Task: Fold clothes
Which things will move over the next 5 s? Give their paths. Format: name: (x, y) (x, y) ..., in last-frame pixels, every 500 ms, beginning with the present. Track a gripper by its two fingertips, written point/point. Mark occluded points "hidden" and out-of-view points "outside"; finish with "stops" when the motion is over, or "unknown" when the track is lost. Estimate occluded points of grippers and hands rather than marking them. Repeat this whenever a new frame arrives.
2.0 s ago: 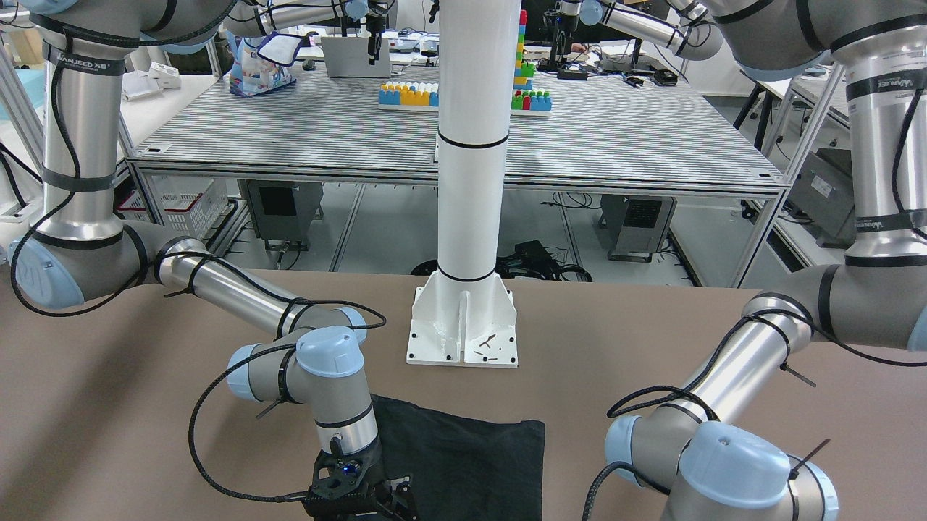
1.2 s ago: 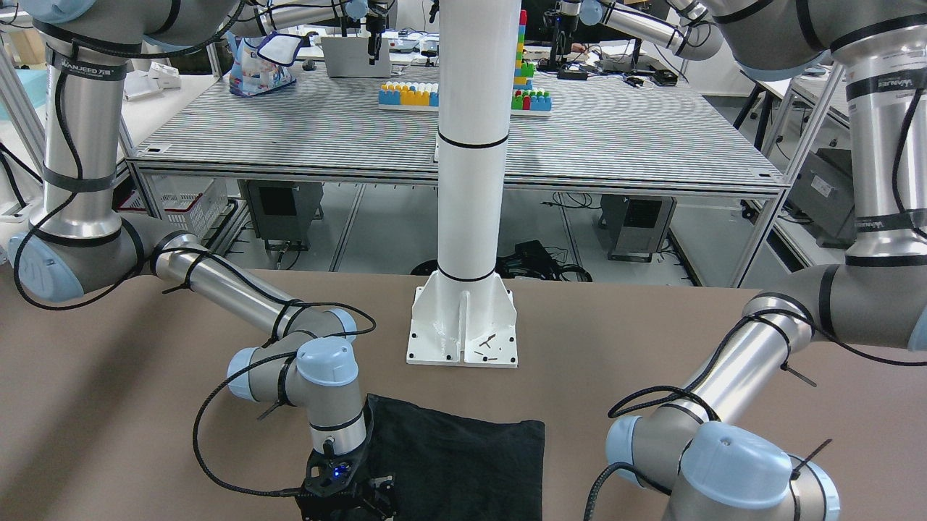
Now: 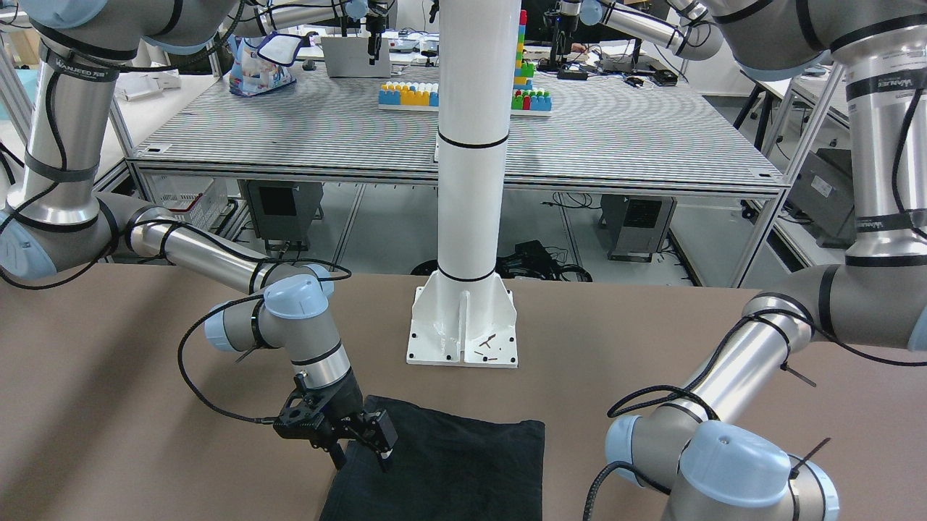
left gripper: (340, 466)/(387, 465) (359, 436)/(399, 435) (374, 419)/(408, 417) (385, 424)/(409, 422) (396, 429)/(410, 427) (402, 434)/(409, 433) (394, 439)/(400, 438) stops

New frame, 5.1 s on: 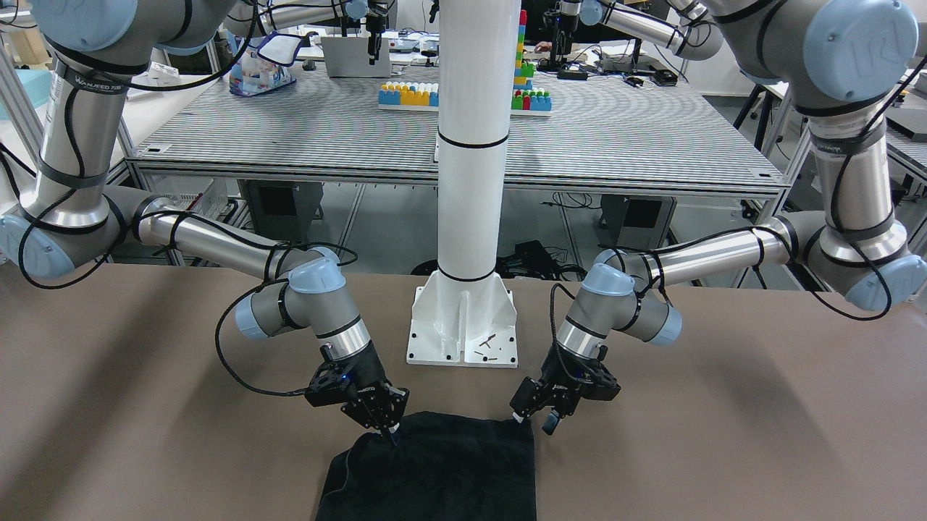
black garment: (433, 478) (433, 478) (433, 478) (432, 476) (430, 472) (435, 458) (439, 445) (443, 458) (443, 474) (442, 490) (442, 505)
left gripper: (388, 440)/(394, 439) (387, 440)/(393, 439) (386, 440)/(392, 439) (386, 438)/(392, 436) (388, 432)/(394, 429) (394, 398)/(400, 396) (399, 369)/(405, 366) (384, 412)/(390, 410) (377, 450)/(383, 447) (370, 486)/(378, 484) (364, 520)/(372, 520)
right gripper: (516, 423)/(547, 433) (516, 423)/(541, 432) (516, 424)/(534, 431) (512, 419)/(524, 424) (502, 406)/(508, 409) (506, 379)/(511, 382) (511, 356)/(517, 359) (537, 405)/(543, 407) (535, 444)/(542, 446) (529, 483)/(537, 484) (523, 520)/(532, 520)

